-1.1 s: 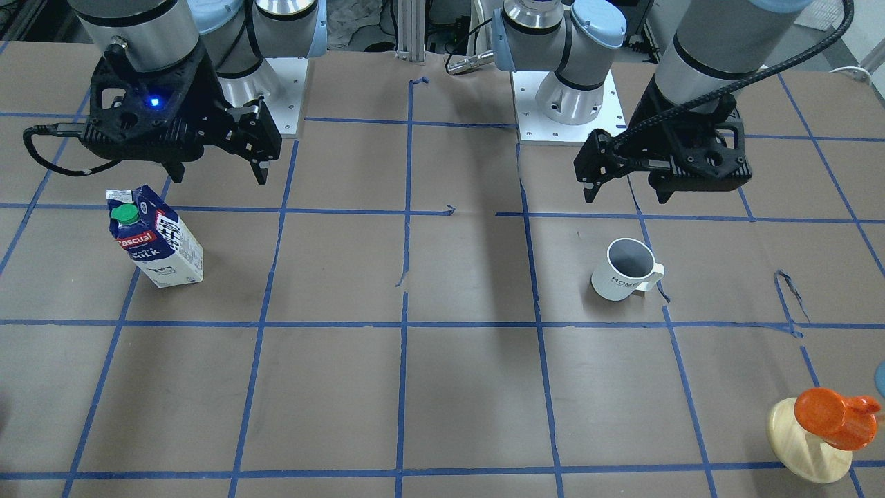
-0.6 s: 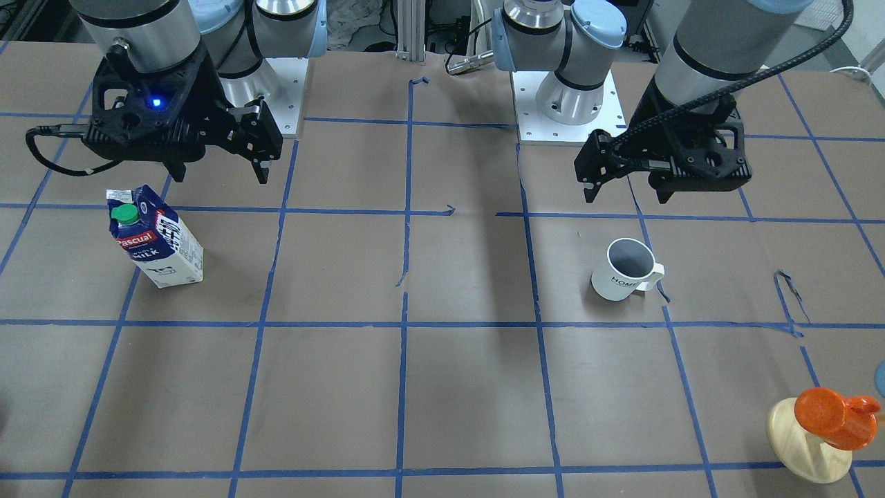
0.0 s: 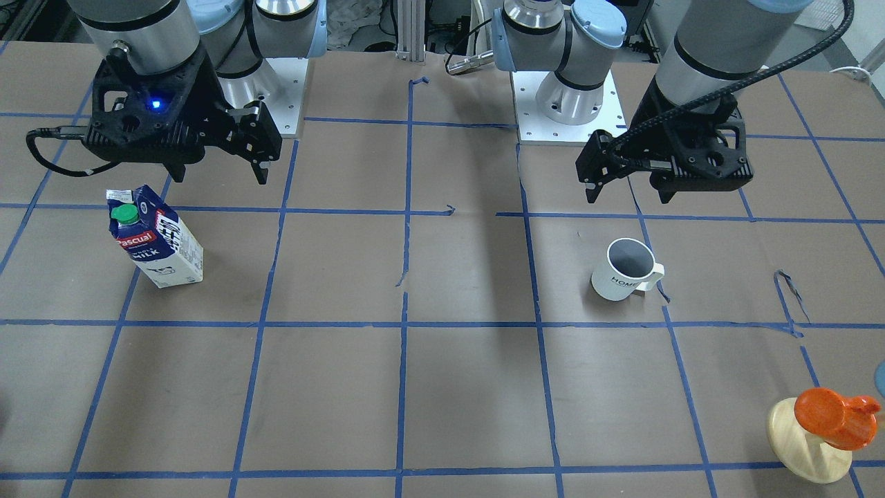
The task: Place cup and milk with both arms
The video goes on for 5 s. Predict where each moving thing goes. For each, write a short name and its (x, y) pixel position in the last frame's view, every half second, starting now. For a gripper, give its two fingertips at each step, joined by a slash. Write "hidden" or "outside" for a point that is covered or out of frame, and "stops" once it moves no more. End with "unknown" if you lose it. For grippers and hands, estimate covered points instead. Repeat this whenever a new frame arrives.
robot's left gripper: (658, 198)/(592, 199) (659, 197)/(592, 198) (658, 197)/(592, 197) (652, 198)/(587, 198) (651, 199)/(586, 198) (655, 200)/(590, 200) (684, 219)/(626, 226) (691, 221)/(647, 234) (673, 231)/(632, 245) (665, 243)/(625, 257) (655, 253)/(628, 262)
robot's right gripper: (261, 178)/(185, 176) (261, 178)/(186, 176) (261, 178)/(186, 176) (261, 178)/(186, 176) (261, 178)/(186, 176) (261, 178)/(186, 176) (259, 178)/(183, 175) (232, 187)/(157, 187) (168, 205)/(99, 216) (157, 214)/(100, 229) (162, 214)/(117, 226)

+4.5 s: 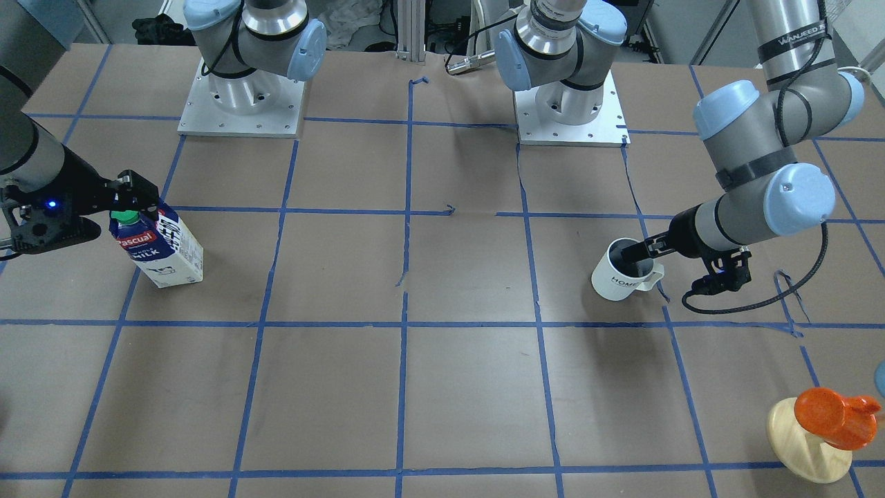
blue and white milk carton: (156, 239) (154, 241) (151, 243) (164, 253) (195, 272) (247, 294) (298, 307) (321, 305) (344, 302) (349, 304) (352, 306)
white mug: (625, 270) (629, 273) (633, 276) (605, 288) (543, 307) (473, 307) (426, 303) (421, 312) (415, 322) stops
robot's left gripper: (665, 243)/(625, 256) (656, 252)/(627, 262) (650, 262)/(648, 263) (648, 275)/(646, 276) (577, 299)/(575, 300) (488, 289)/(486, 290) (439, 283)/(437, 284) (433, 298)/(430, 299) (464, 303)/(432, 318) (538, 306)/(490, 328) (580, 291)/(528, 308)
robot's right gripper: (155, 215)/(96, 230) (163, 213)/(116, 226) (147, 220)/(124, 226) (132, 225)/(108, 229) (171, 241)/(145, 243) (258, 268)/(232, 269) (313, 279)/(289, 279) (334, 275)/(310, 276) (351, 273)/(328, 274) (359, 282)/(333, 284) (362, 273)/(301, 276)

